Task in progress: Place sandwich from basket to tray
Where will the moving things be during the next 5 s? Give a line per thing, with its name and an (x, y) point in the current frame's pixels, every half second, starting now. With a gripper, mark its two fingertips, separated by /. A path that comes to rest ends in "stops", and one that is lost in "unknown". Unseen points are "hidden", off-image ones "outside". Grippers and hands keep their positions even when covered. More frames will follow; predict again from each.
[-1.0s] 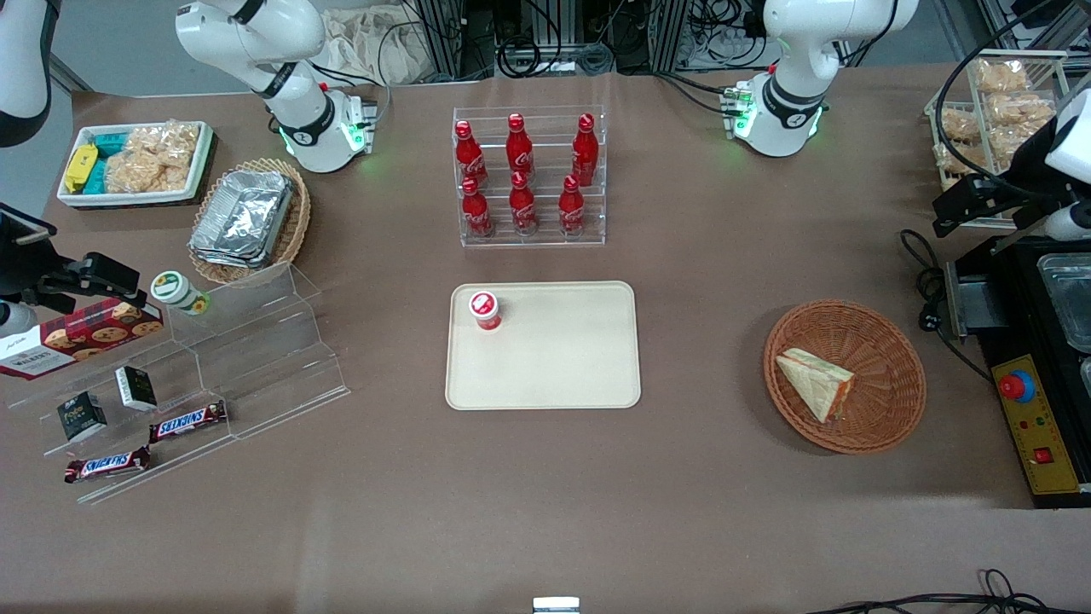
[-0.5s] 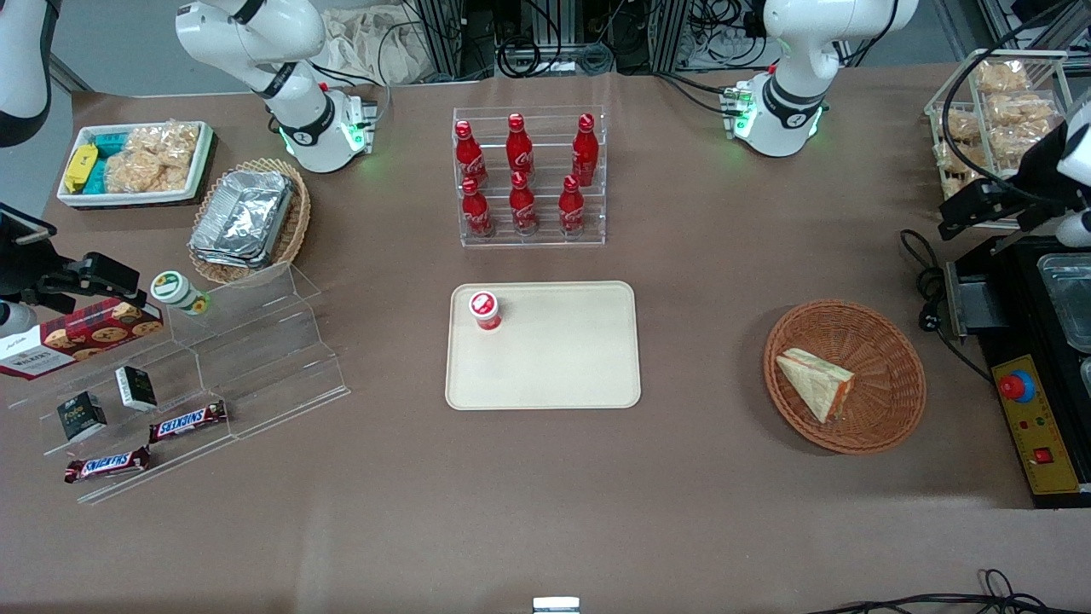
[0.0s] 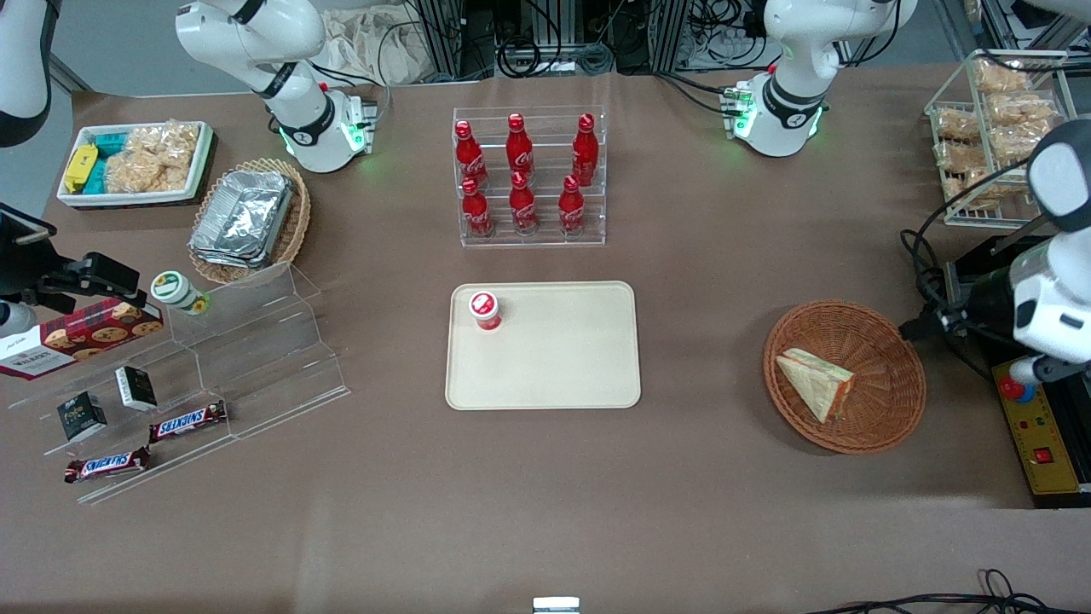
triangular sandwich: (815, 382) (815, 382) (815, 382) (815, 382) (835, 350) (865, 269) (751, 228) hidden hidden hidden hidden
gripper: (909, 344)/(958, 326) (858, 389)/(895, 366) (831, 409)/(862, 386) (824, 404)/(843, 390) (863, 371)/(871, 367) (897, 279)/(907, 277) (753, 224)/(763, 220) (643, 309)/(651, 305) (620, 357)/(627, 354) (609, 362)/(617, 359) (600, 380)/(632, 364)

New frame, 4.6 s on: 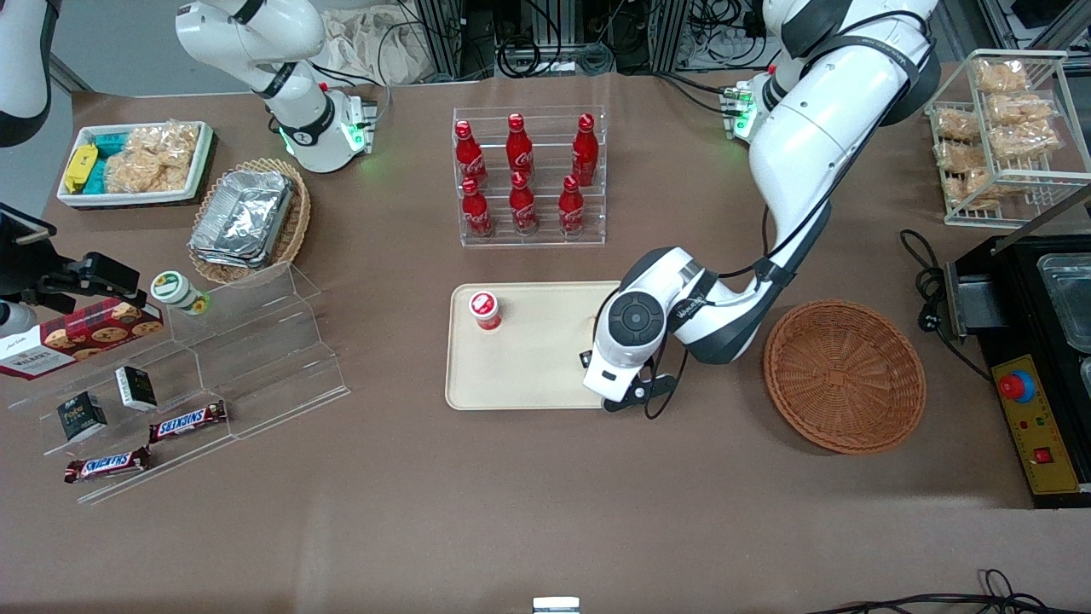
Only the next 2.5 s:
gripper: (609, 363)/(619, 360) (601, 386)/(640, 364) (723, 389)/(764, 347) (833, 376)/(881, 338) (933, 318)/(999, 299) (958, 256)/(1025, 246)

